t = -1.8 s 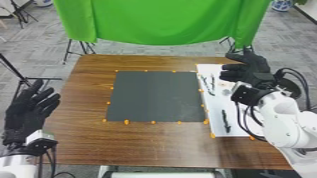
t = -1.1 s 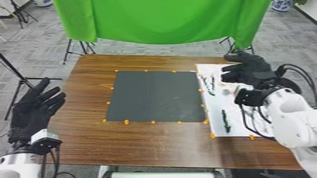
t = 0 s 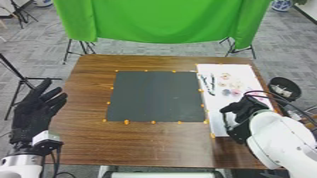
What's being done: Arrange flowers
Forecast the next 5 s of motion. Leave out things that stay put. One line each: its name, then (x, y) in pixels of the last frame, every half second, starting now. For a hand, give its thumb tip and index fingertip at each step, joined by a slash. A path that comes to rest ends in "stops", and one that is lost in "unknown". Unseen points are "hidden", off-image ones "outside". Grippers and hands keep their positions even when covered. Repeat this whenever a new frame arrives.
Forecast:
left hand: (49, 80)/(60, 89) (48, 80)/(59, 89) (47, 81)/(58, 90) (45, 82)/(57, 91) (45, 82)/(56, 91) (40, 81)/(52, 90) (38, 82)/(51, 90) (37, 83)/(50, 92) (37, 84)/(50, 93) stops
right hand: (221, 111)/(236, 118) (221, 118)/(230, 115) (221, 125)/(223, 113) (222, 124)/(224, 114) (220, 126)/(223, 118) (220, 126)/(223, 118) (222, 127)/(224, 118) (225, 128)/(226, 118) (228, 130)/(227, 118) (226, 128)/(228, 122) (223, 127)/(228, 126)

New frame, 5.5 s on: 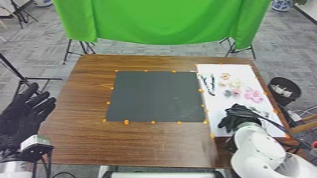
right hand: (220, 126)/(228, 130) (222, 127)/(226, 125) (224, 127)/(224, 120) (225, 120)/(225, 118) (227, 107)/(231, 115) (224, 112)/(235, 119) (222, 125)/(228, 131) (221, 127)/(227, 131) (221, 131)/(225, 129) (221, 130)/(223, 126) (221, 125)/(223, 124)

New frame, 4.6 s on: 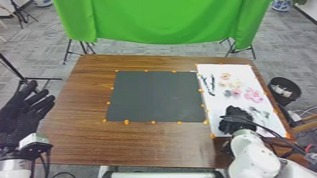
left hand: (34, 83)/(47, 91) (34, 83)/(47, 92) (34, 84)/(47, 93) (33, 84)/(46, 94) (31, 83)/(44, 92) (29, 83)/(43, 92) (40, 74)/(52, 84) (49, 64)/(61, 75) (51, 64)/(63, 74) stops
right hand: (221, 130)/(222, 126) (221, 124)/(223, 124) (222, 117)/(224, 120) (220, 106)/(223, 108) (203, 93)/(205, 96) (162, 85)/(165, 88) (130, 99)/(132, 98) (126, 110)/(128, 108) (124, 111)/(127, 108) (128, 112)/(129, 108) (126, 114)/(129, 110)

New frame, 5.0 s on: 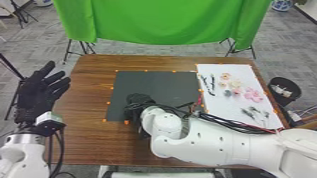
left hand: (52, 63)/(64, 73) (40, 72)/(53, 82) (38, 78)/(51, 87) (39, 81)/(51, 90) (41, 79)/(54, 88) (41, 80)/(53, 89) (39, 82)/(52, 90) (41, 85)/(53, 93) (38, 86)/(52, 94) (43, 86)/(55, 94) (45, 86)/(57, 95)
right hand: (126, 114)/(129, 110) (125, 117)/(129, 110) (122, 124)/(125, 111) (119, 129)/(120, 114) (117, 132)/(118, 118) (117, 131)/(118, 116) (113, 128)/(114, 111) (112, 108)/(114, 90) (195, 85)/(208, 86) (227, 97)/(241, 100) (237, 105)/(248, 107)

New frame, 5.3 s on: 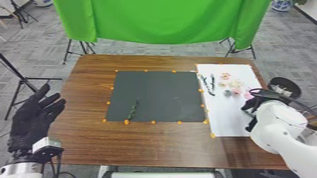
branched sprig with green tufts: (257, 117) (257, 117) (258, 117) (258, 117) (253, 115) (249, 114) hidden hidden hidden hidden hidden
right hand: (242, 109)/(252, 112) (249, 115)/(256, 114) (253, 117)/(257, 114) (254, 118)/(257, 114) (249, 117)/(252, 113) (246, 115)/(249, 111) (246, 114)/(248, 111) (245, 113)/(248, 110) (244, 109)/(247, 107) (238, 100)/(241, 98) (211, 88)/(214, 87)

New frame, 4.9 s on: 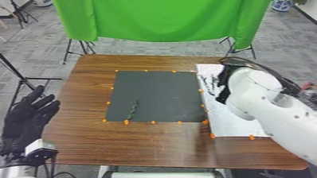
branched sprig with green tufts: hidden hidden (158, 100) (156, 107) (151, 106) stops
left hand: (41, 88)/(53, 96) (49, 84)/(60, 93) (57, 80)/(68, 90) (66, 76)/(76, 86) (70, 75)/(79, 85) (71, 75)/(80, 85) (67, 76)/(77, 86) (61, 79)/(71, 89) (61, 82)/(71, 92) (62, 81)/(72, 91) (63, 80)/(73, 89)
right hand: (219, 87)/(222, 85) (179, 95)/(182, 92) (154, 102)/(157, 100) (152, 110)/(155, 107) (149, 109)/(150, 104) (148, 109)/(147, 101) (144, 104)/(140, 94) (135, 92)/(146, 89) (180, 74)/(191, 75) (193, 76)/(204, 78) (199, 84)/(208, 85)

